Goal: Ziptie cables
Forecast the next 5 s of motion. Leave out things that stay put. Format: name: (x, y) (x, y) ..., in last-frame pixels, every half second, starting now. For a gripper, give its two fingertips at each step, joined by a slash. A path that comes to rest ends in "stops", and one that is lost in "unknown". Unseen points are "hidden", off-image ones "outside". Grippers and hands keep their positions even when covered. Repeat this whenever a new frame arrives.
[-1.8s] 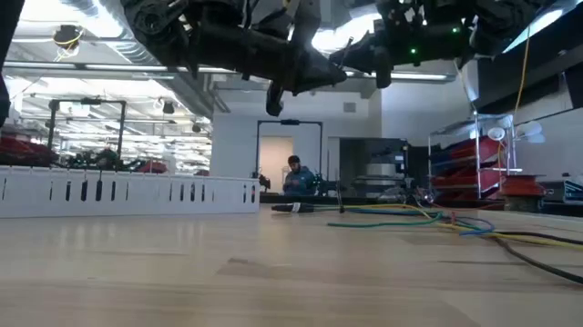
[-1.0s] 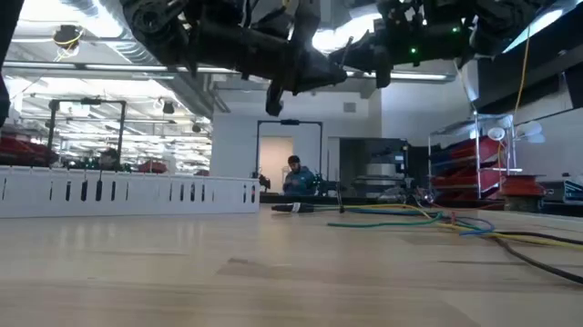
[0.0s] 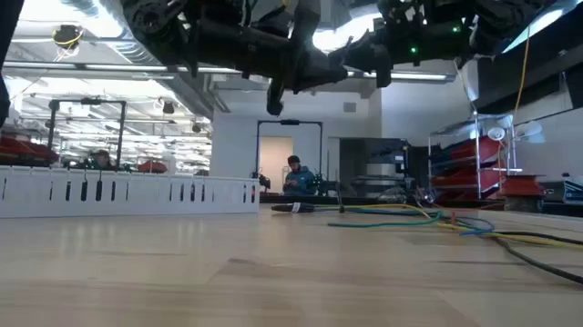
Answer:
black zip tie: (344, 55) (344, 55) (343, 59) (334, 86) (329, 100) (333, 104) (327, 103) (324, 113) (322, 126) (327, 116) (327, 99)
left gripper: (347, 75)/(344, 72) (347, 75)/(344, 71) (346, 74)/(343, 70) (343, 83)/(341, 79) (338, 98)/(335, 94) (341, 101)/(338, 97) (321, 72)/(316, 80) (329, 72)/(323, 79) (345, 80)/(339, 84) (334, 62)/(330, 62) (322, 41)/(319, 38)
right gripper: (328, 56)/(331, 59) (328, 55)/(331, 57) (328, 56)/(331, 59) (330, 76)/(333, 80) (324, 86)/(327, 90) (326, 87)/(328, 90) (316, 86)/(319, 90) (312, 95)/(315, 99) (310, 107)/(313, 111) (311, 114)/(314, 118) (312, 121)/(315, 125)

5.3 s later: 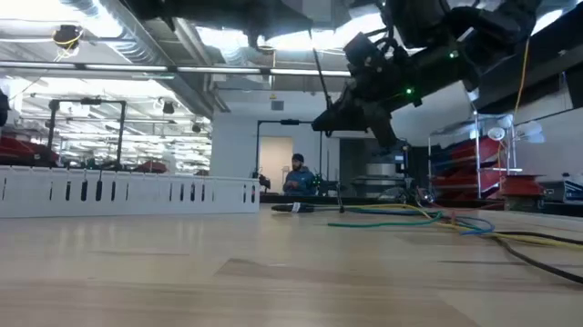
black zip tie: (322, 84) (312, 91) (299, 98) (282, 105) (282, 110) (282, 116) (291, 112) (307, 96) (307, 100) (308, 98) (320, 104)
black zip tie: (340, 197) (340, 197) (340, 197) (340, 197) hidden hidden hidden (357, 142) (366, 150) (360, 145) (343, 146)
bundle of multicolored cables: (435, 223) (435, 223) (435, 223) (436, 223) (436, 223) (437, 223) (442, 211) (428, 202) (433, 205) (429, 204) (419, 201)
left gripper: (312, 25)/(310, 22) (309, 33)/(306, 30) (305, 45)/(302, 42) (303, 53)/(300, 50) (302, 55)/(299, 52) (301, 56)/(298, 55) (306, 49)/(303, 47) (315, 33)/(312, 31) (315, 33)/(312, 31) (317, 31)/(313, 29) (325, 31)/(322, 29)
right gripper: (312, 125)/(315, 129) (313, 130)/(317, 133) (339, 135)/(347, 142) (351, 127)/(358, 132) (335, 169)/(342, 171) (319, 211)/(326, 211) (344, 173)/(350, 175) (333, 144)/(338, 146) (344, 153)/(349, 155) (337, 149)/(341, 151) (318, 146)/(322, 149)

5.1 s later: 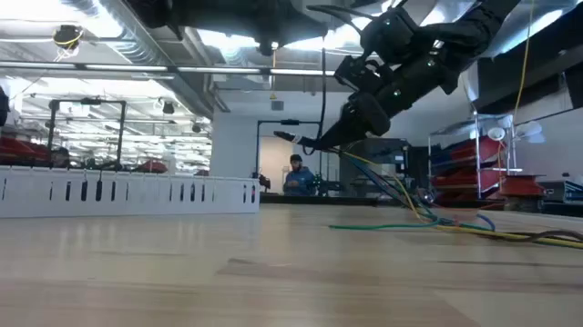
black zip tie: (322, 105) (322, 118) (322, 131) (322, 141) (321, 138) (315, 140) (310, 141) (310, 141) (310, 141) (307, 137) (302, 127)
black zip tie: (340, 147) (334, 165) (328, 183) (324, 198) (324, 198) hidden hidden hidden hidden hidden hidden
bundle of multicolored cables: (416, 201) (417, 208) (418, 214) (419, 220) stops
left gripper: (327, 32)/(324, 29) (330, 50)/(328, 48) (334, 69)/(331, 66) (336, 83)/(333, 80) (335, 79)/(332, 76) (322, 36)/(316, 36) (310, 11)/(300, 14) (298, 81)/(289, 83) (301, 149)/(294, 152) (317, 149)/(310, 151) (309, 117)/(304, 116)
right gripper: (313, 146)/(318, 149) (315, 160)/(320, 163) (316, 173)/(322, 178) (314, 182)/(321, 187) (302, 175)/(306, 181) (298, 194)/(303, 198) (294, 209)/(300, 212) (291, 208)/(297, 212) (291, 208)/(297, 212) (292, 204)/(297, 207) (293, 192)/(298, 195)

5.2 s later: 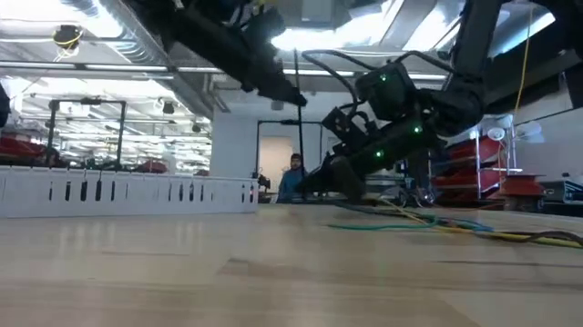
black zip tie: (300, 123) (304, 126) (304, 133) (295, 145) (292, 146) (292, 146) (292, 145) (304, 145) (308, 153) (327, 152) (354, 150)
black zip tie: hidden (322, 200) (325, 199) (331, 197) (332, 197) (332, 197) (330, 197) (329, 198) (329, 198) (342, 198) (365, 186)
bundle of multicolored cables: (415, 217) (417, 220) (419, 220) (421, 220) (421, 220) (421, 220) (421, 220) (419, 220) (419, 220) (429, 221) (446, 217)
white slotted cable duct: (124, 192) (124, 192) (124, 192) (124, 192) (124, 192) (124, 192) (124, 192) (124, 192) (126, 192) (146, 194) (166, 195)
left gripper: (306, 104)/(302, 102) (310, 81)/(306, 79) (307, 65)/(303, 64) (278, 92)/(273, 94) (230, 132)/(227, 134) (239, 141)/(233, 144) (230, 148)/(224, 151) (206, 163)/(200, 165) (204, 184)/(199, 186) (242, 194)/(236, 197) (270, 181)/(264, 185)
right gripper: (293, 188)/(298, 191) (298, 200)/(303, 203) (302, 200)/(308, 202) (321, 197)/(328, 199) (358, 185)/(365, 188) (340, 205)/(349, 207) (332, 209)/(338, 211) (332, 209)/(337, 211) (332, 209)/(337, 211) (345, 209)/(350, 211) (369, 195)/(374, 197)

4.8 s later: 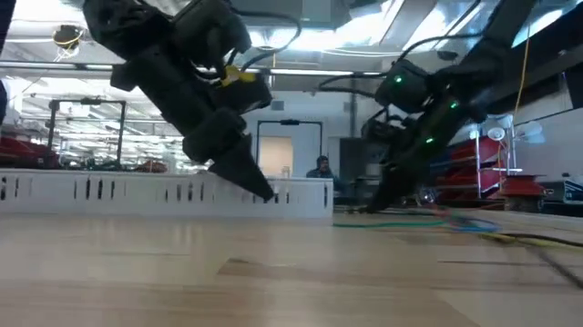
black zip tie: (353, 150) (356, 150) (314, 143) (242, 132) (169, 120) (134, 113) (108, 106) (83, 99) (122, 96) (178, 94) (189, 92)
black zip tie: (361, 199) (371, 166) (332, 146) (261, 136) (189, 126) (181, 133) (190, 146) (198, 158) (198, 143) (197, 120) (205, 125)
bundle of multicolored cables: (443, 222) (452, 209) (425, 201) (375, 196) (324, 191) (317, 195) (320, 202) (323, 209) (323, 211) (323, 212) (332, 213)
left gripper: (273, 196)/(267, 201) (265, 159)/(260, 162) (224, 135)/(218, 138) (160, 121)/(154, 123) (97, 106)/(90, 107) (107, 107)/(100, 109) (136, 113)/(129, 115) (165, 119)/(158, 121) (148, 149)/(140, 151) (119, 186)/(110, 186) (156, 176)/(147, 178)
right gripper: (364, 210)/(370, 212) (375, 173)/(381, 175) (336, 152)/(342, 155) (264, 142)/(269, 146) (191, 133)/(197, 136) (194, 130)/(199, 133) (216, 128)/(220, 132) (237, 127)/(242, 130) (259, 136)/(264, 140) (281, 147)/(286, 152) (290, 137)/(294, 141)

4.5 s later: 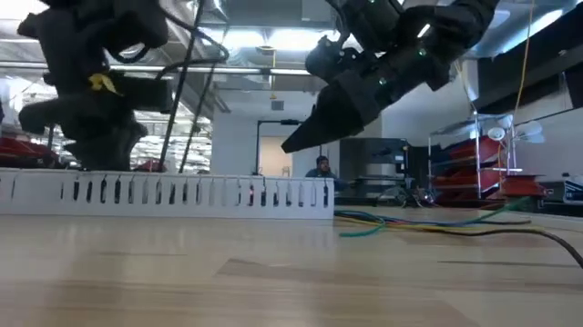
black zip tie: (178, 94) (189, 92) (200, 91) (207, 94) (214, 96) (217, 99) (216, 100) (212, 98) (209, 98) (213, 98) (258, 118)
black zip tie: (197, 120) (205, 125) (214, 130) (221, 128) (227, 126) (227, 127) (227, 126) (221, 125) (209, 127) (214, 126) (270, 132)
bundle of multicolored cables: (323, 212) (332, 213) (340, 213) stops
white slotted cable duct: (165, 195) (172, 196) (179, 196) stops
left gripper: (119, 186)/(110, 186) (156, 176)/(147, 178) (192, 165)/(183, 169) (200, 168)/(192, 171) (208, 170)/(201, 172) (211, 177)/(204, 178) (210, 179)/(203, 181) (207, 180)/(200, 181) stops
right gripper: (281, 147)/(286, 152) (290, 137)/(294, 141) (299, 127)/(302, 131) (297, 136)/(301, 140) (295, 144)/(300, 148) (288, 124)/(292, 129) (269, 85)/(273, 90) (234, 115)/(242, 121) (200, 111)/(201, 123) (197, 105)/(200, 112) (251, 174)/(256, 177)

